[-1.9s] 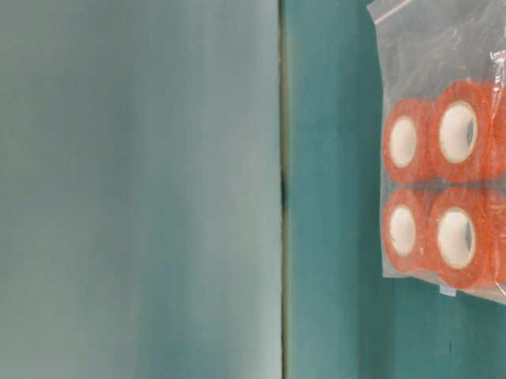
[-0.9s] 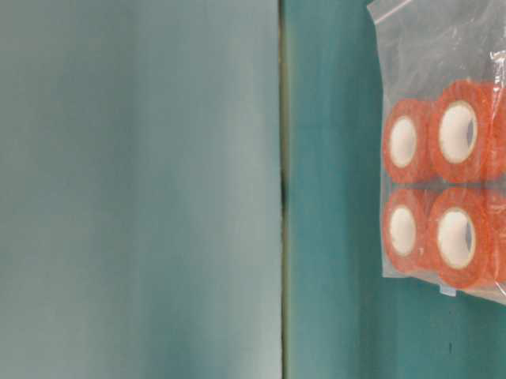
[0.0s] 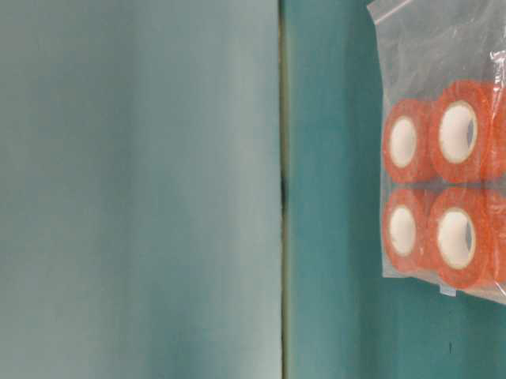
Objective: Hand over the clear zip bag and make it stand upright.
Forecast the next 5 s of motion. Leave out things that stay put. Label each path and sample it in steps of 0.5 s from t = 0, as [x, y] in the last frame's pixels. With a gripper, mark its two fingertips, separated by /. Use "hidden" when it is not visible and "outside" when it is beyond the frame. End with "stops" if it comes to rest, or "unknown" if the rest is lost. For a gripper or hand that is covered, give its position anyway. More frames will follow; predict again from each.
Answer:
clear zip bag with orange tape rolls: [449, 138] [449, 138] [449, 138] [449, 138] [449, 138] [449, 138] [450, 138] [433, 147] [370, 160] [312, 157] [278, 148]
left gripper: outside outside outside [407, 67]/[441, 8] [421, 55]/[447, 18] [440, 35]/[448, 23] [440, 36]/[443, 30] [389, 63]/[391, 58] [291, 109]/[291, 105] [224, 139]/[222, 135] [194, 152]/[192, 149]

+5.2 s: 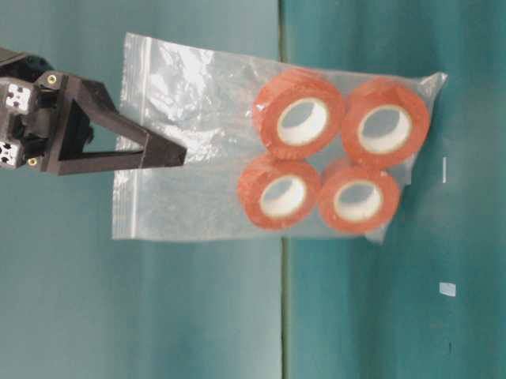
clear zip bag with orange tape rolls: [264, 145] [266, 159] [270, 161] [270, 160] [270, 160] [271, 160] [272, 162] [274, 167] stops
left gripper: [185, 156]/[183, 154] [186, 156]/[185, 154] [194, 156]/[195, 154] [196, 154]/[197, 153] [198, 153]/[200, 151] [198, 154]/[200, 152] [198, 156]/[200, 154] [199, 162]/[201, 161] stops
right gripper: outside outside outside outside outside outside outside outside [335, 336]/[313, 327] [378, 260]/[353, 266] [403, 239]/[373, 248]

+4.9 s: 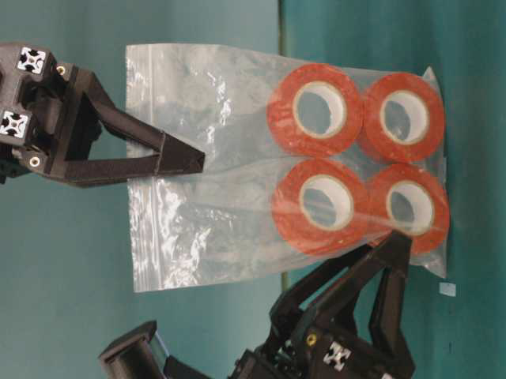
left gripper: [202, 163]/[204, 162] [205, 161]/[206, 160] [206, 163]/[207, 162] [206, 164]/[207, 163] [206, 165]/[207, 164] [206, 166]/[207, 164] [202, 164]/[202, 161] [155, 137]/[151, 128] [104, 97]/[122, 97] [84, 66]/[110, 72] [78, 41]/[104, 49]
right gripper: [403, 234]/[374, 246] [403, 262]/[368, 258] [389, 198]/[353, 211] [393, 186]/[361, 200] [398, 174]/[370, 189] [401, 170]/[374, 186] [402, 170]/[377, 186] [401, 175]/[379, 189] [404, 173]/[382, 188] stops

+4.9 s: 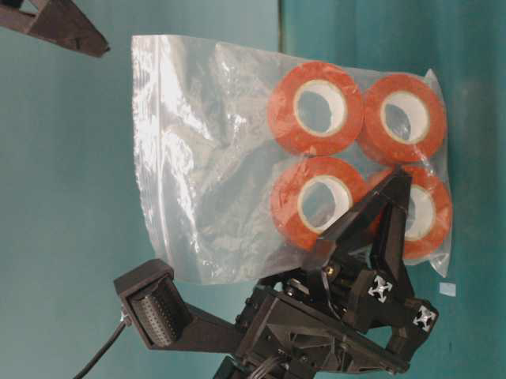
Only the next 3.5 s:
left gripper: [80, 43]/[106, 51] [71, 28]/[97, 39] [72, 24]/[99, 36] [72, 23]/[99, 36] [73, 22]/[100, 36] [73, 22]/[100, 35] [69, 27]/[96, 40] [66, 30]/[93, 43]

